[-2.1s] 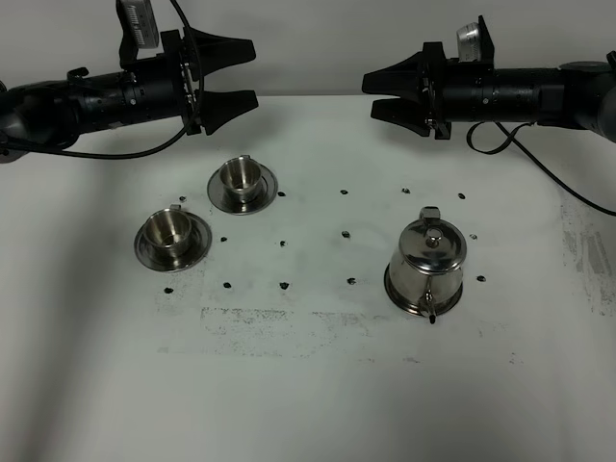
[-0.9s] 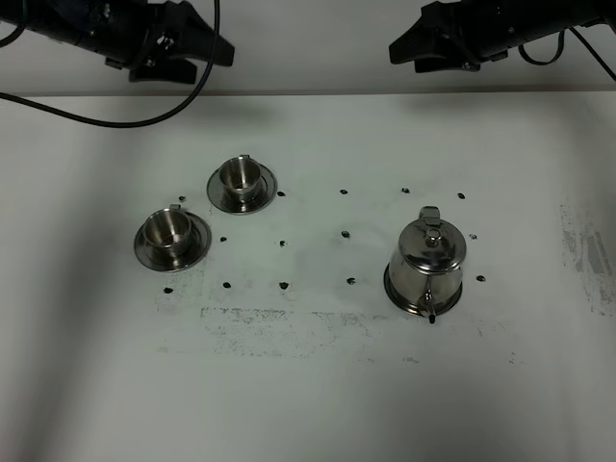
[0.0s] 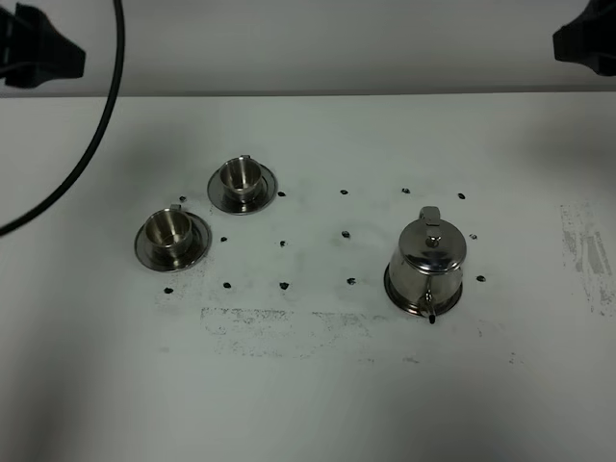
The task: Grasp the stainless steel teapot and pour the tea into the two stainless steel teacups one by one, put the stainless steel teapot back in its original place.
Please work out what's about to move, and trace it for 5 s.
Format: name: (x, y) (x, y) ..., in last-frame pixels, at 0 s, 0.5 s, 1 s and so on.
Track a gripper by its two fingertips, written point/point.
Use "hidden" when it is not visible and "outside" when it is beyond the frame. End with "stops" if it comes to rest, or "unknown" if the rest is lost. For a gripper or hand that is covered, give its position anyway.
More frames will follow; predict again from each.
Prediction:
right gripper: (554, 47)/(593, 65) (563, 72)/(574, 91) (507, 73)/(523, 102) (486, 78)/(505, 112) (478, 86)/(496, 117) (462, 95)/(474, 121) (453, 87)/(460, 112) (368, 154)/(389, 143) (360, 203)/(379, 189) (376, 215)/(392, 200) (395, 222)/(411, 210)

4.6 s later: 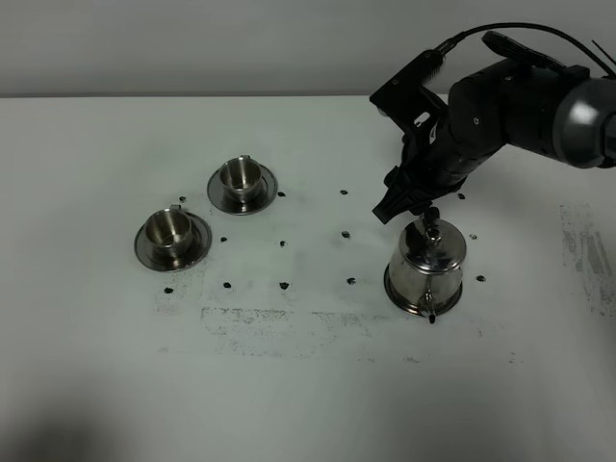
stainless steel teapot: (428, 262) (431, 262) (435, 262) (438, 261) (438, 261) (438, 261) (438, 261) (439, 267) (440, 273) (442, 276) (445, 276)
large steel saucer: (423, 284) (426, 283) (430, 283) (432, 282) (432, 282) (432, 282) (432, 282) (434, 288) (436, 293) stops
right gripper: (378, 217)/(395, 202) (399, 224)/(415, 212) (422, 229)/(437, 221) (444, 230)/(460, 222) (456, 220)/(473, 210) (457, 204)/(478, 190) (444, 216)/(465, 204) (450, 235)/(468, 224) (455, 254)/(471, 245) (474, 249)/(491, 240) (499, 234)/(518, 223)

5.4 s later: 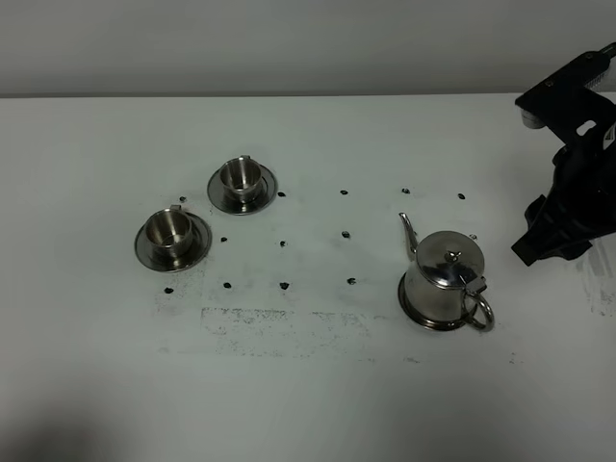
stainless steel teapot: (445, 276) (445, 276) (445, 276) (445, 276) (442, 276) (439, 274) (437, 270) (437, 252) (413, 213) (354, 198) (295, 182)
right gripper: (519, 257)/(534, 239) (493, 286)/(507, 264) (464, 297)/(483, 275) (445, 303)/(471, 281) (438, 309)/(466, 286) (439, 310)/(463, 288) (443, 307)/(461, 286) (445, 290)/(462, 269) (432, 261)/(445, 236) (380, 238)/(390, 214) (329, 215)/(336, 193)

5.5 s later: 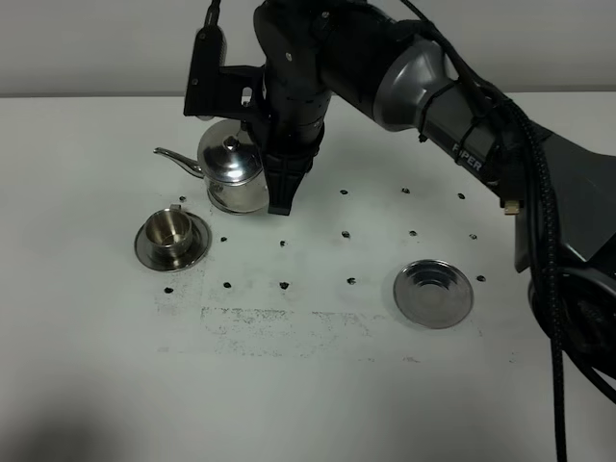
stainless steel teapot: (238, 167) (245, 178) (236, 189) (236, 195) (237, 195) (233, 200) (256, 222) (249, 201) (250, 203) (243, 199) (240, 198)
right gripper: (279, 193)/(283, 172) (280, 201)/(284, 181) (270, 210)/(274, 190) (270, 215)/(274, 196) (272, 214)/(275, 195) (269, 218)/(271, 198) (290, 234)/(292, 215) (285, 213)/(286, 193) (287, 212)/(288, 193) (278, 209)/(280, 190) (274, 205)/(276, 185)

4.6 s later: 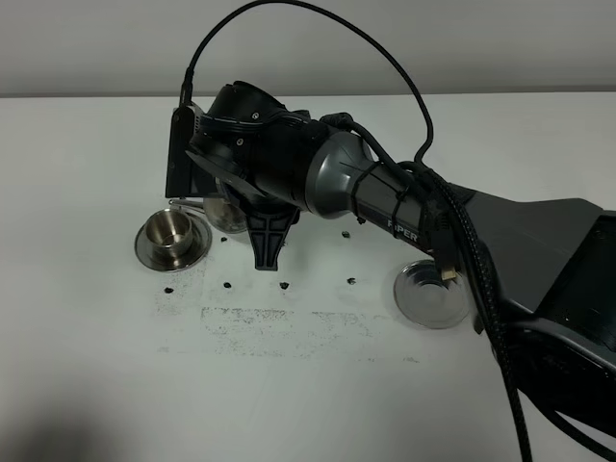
stainless steel teapot: (242, 198) (240, 197) (235, 204) (237, 198) (235, 197) (233, 196) (231, 195) (231, 192) (233, 194) (233, 198) (229, 199)
right gripper: (276, 208)/(278, 189) (273, 203)/(275, 184) (269, 206)/(270, 187) (270, 199)/(269, 179) (268, 196)/(266, 177) (266, 193)/(263, 175) (264, 190)/(260, 172) (264, 185)/(260, 168) (264, 186)/(260, 169) (263, 191)/(259, 174) (258, 191)/(254, 173)

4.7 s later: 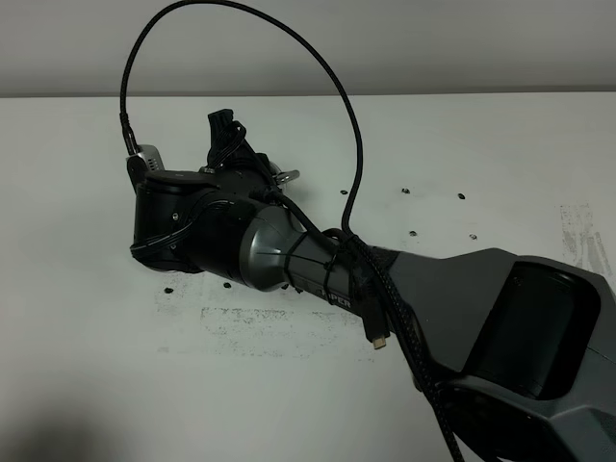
stainless steel teapot: (232, 199) (230, 199) (231, 196) (230, 193) (230, 193) (229, 202) (237, 216) (243, 230) (237, 255) (230, 280) (248, 224)
right gripper: (262, 193)/(258, 175) (259, 190)/(255, 173) (260, 188)/(256, 170) (259, 185)/(255, 167) (259, 185)/(255, 167) (258, 195)/(255, 177) (269, 222)/(270, 203) (279, 249)/(284, 229) (270, 277)/(276, 257) (260, 304)/(268, 285) (281, 245)/(288, 226)

